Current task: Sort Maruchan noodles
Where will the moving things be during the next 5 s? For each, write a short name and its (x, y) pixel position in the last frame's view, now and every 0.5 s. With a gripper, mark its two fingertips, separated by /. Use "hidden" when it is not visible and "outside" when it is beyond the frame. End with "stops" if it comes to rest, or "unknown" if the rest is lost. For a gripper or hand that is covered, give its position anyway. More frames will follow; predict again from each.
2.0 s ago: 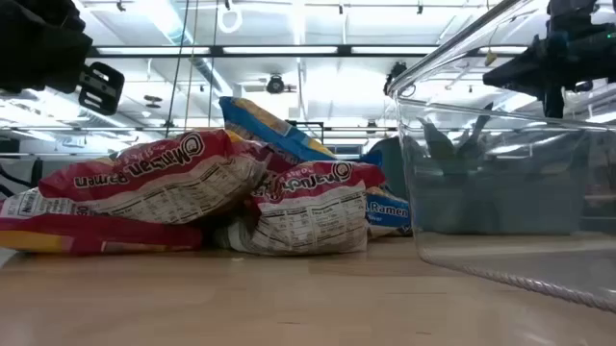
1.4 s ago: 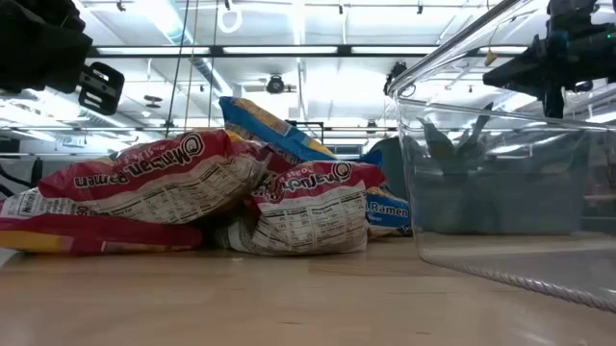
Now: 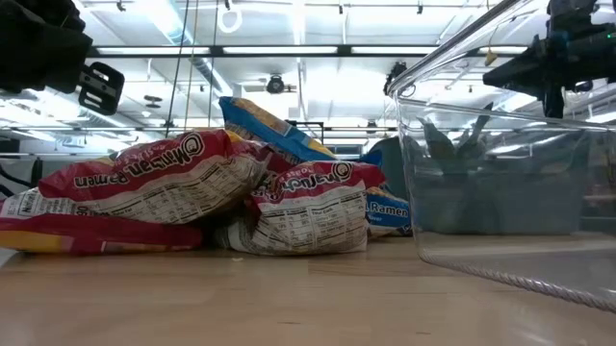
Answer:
blue ramen packet: (354, 185) (354, 185) (354, 185) (354, 185) (354, 185) (354, 185) (354, 185) (354, 185) (354, 185) (356, 187) (349, 169)
robot's right gripper: (481, 81)/(482, 83) (481, 81)/(482, 83) (481, 81)/(482, 83) (481, 81)/(482, 83) (486, 53)/(487, 55) (472, 15)/(472, 17) (421, 32)/(421, 34) (368, 66)/(367, 69) (358, 134)/(352, 135) (364, 179)/(359, 176) (349, 151)/(349, 151)

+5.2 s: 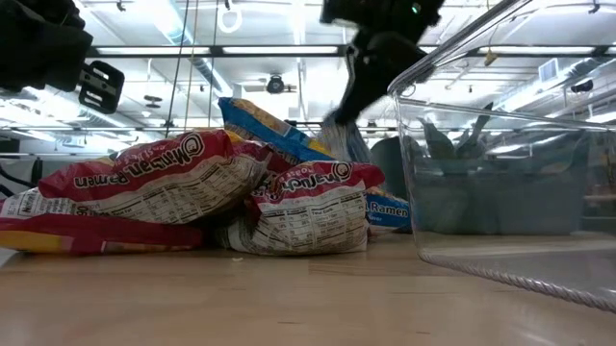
blue ramen packet: (344, 156) (369, 93) (446, 103) hidden hidden hidden hidden hidden hidden hidden hidden
blue ramen packet: (275, 140) (275, 140) (275, 140) (275, 140) (275, 140) (275, 140) (275, 140) (276, 142) (278, 142) (312, 112) (389, 82)
robot's right gripper: (336, 122)/(336, 122) (365, 48)/(366, 48) (445, 55)/(445, 55) (494, 101)/(494, 101) (460, 129)/(460, 127) (384, 85)/(384, 91) (308, 57)/(303, 68) (222, 69)/(217, 74) (223, 130)/(221, 128) (273, 71)/(273, 71) (381, 47)/(381, 47)

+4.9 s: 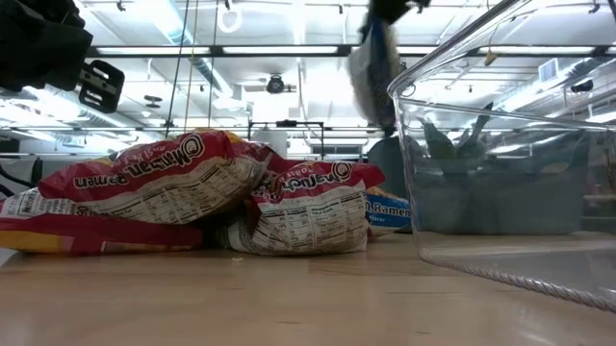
blue ramen packet: (375, 75) (442, 112) (508, 149) (464, 179) stops
blue ramen packet: (372, 210) (372, 210) (372, 210) (372, 210) (372, 210) (372, 210) (372, 208) (381, 174) (397, 118) (413, 61) hidden
robot's right gripper: (363, 49)/(363, 49) (427, 50)/(427, 50) (475, 118)/(475, 117) (413, 120)/(415, 119) (341, 65)/(339, 71) (283, 122)/(282, 121) (300, 189)/(298, 178) (306, 182)/(305, 182) (334, 89)/(334, 89) (384, 7)/(384, 7) (430, 96)/(430, 95)

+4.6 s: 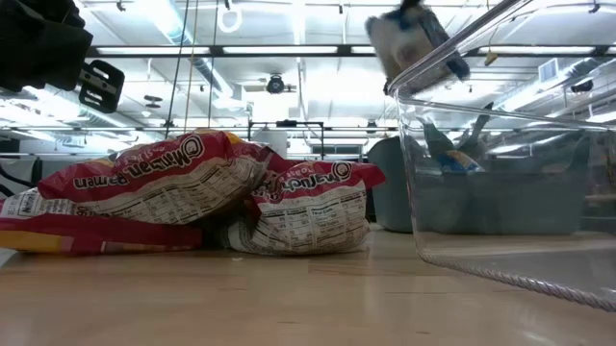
robot's left gripper: (88, 38)/(85, 36) (88, 38)/(85, 36) (88, 38)/(85, 36) (88, 38)/(85, 36) (89, 34)/(86, 32) outside (149, 14)/(148, 12) (187, 60)/(186, 55) (167, 86)/(162, 74) (146, 158)/(133, 157) (145, 192)/(133, 197)
robot's right gripper: (399, 17)/(399, 17) (424, 115)/(424, 115) (391, 145)/(392, 144) (374, 99)/(375, 100) (387, 71)/(386, 72) (412, 64)/(407, 70) (416, 41)/(411, 46) (435, 65)/(431, 69) (430, 68)/(428, 68) stops

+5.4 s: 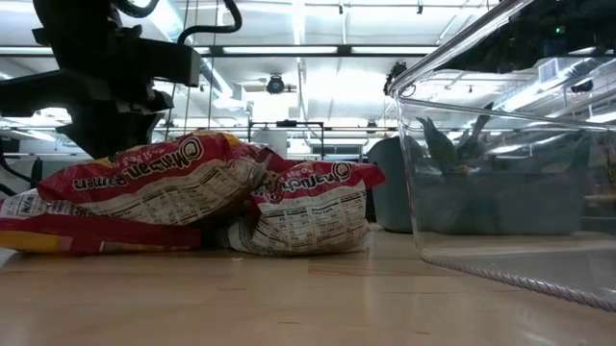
red and yellow ramen packet: hidden (284, 79) (349, 41) (468, 4) (552, 27) (559, 82) (562, 137) (560, 169) stops
red and yellow ramen packet: (159, 180) (152, 191) (149, 195) stops
robot's left gripper: (149, 190)/(142, 194) (231, 80)/(231, 80) outside outside outside outside (563, 28)/(572, 5) (474, 39)/(478, 23) (403, 70)/(400, 57) (273, 125)/(263, 114) (181, 152)/(164, 147)
robot's right gripper: (428, 64)/(427, 64) (428, 72)/(430, 72) (442, 88)/(446, 87) (457, 87)/(464, 86) (463, 79)/(469, 78) (462, 80)/(468, 78) (459, 80)/(465, 78) (458, 81)/(463, 80) stops

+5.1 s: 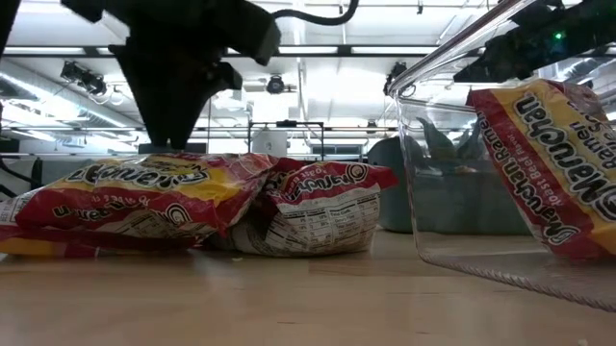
red and yellow ramen packet: (560, 169) (560, 169) (560, 169) (560, 169) (560, 169) (560, 169) (560, 169) (561, 169) (564, 171) (568, 173) (572, 177)
red and yellow ramen packet: (149, 195) (154, 198) (158, 202) (154, 214) (154, 214) (162, 217) (282, 109) (409, 10) (454, 61) (499, 112) (534, 146)
red and white ramen packet: (304, 208) (309, 208) (315, 209) (317, 210) (317, 210) (318, 211) (316, 211) stops
robot's left gripper: (179, 152)/(161, 149) (162, 179)/(142, 178) (187, 181)/(161, 180) (173, 204)/(143, 203) (148, 192)/(113, 189) (156, 184)/(129, 182) (197, 82)/(196, 82) outside (445, 18)/(443, 17) (495, 11)/(484, 6) (506, 47)/(506, 39)

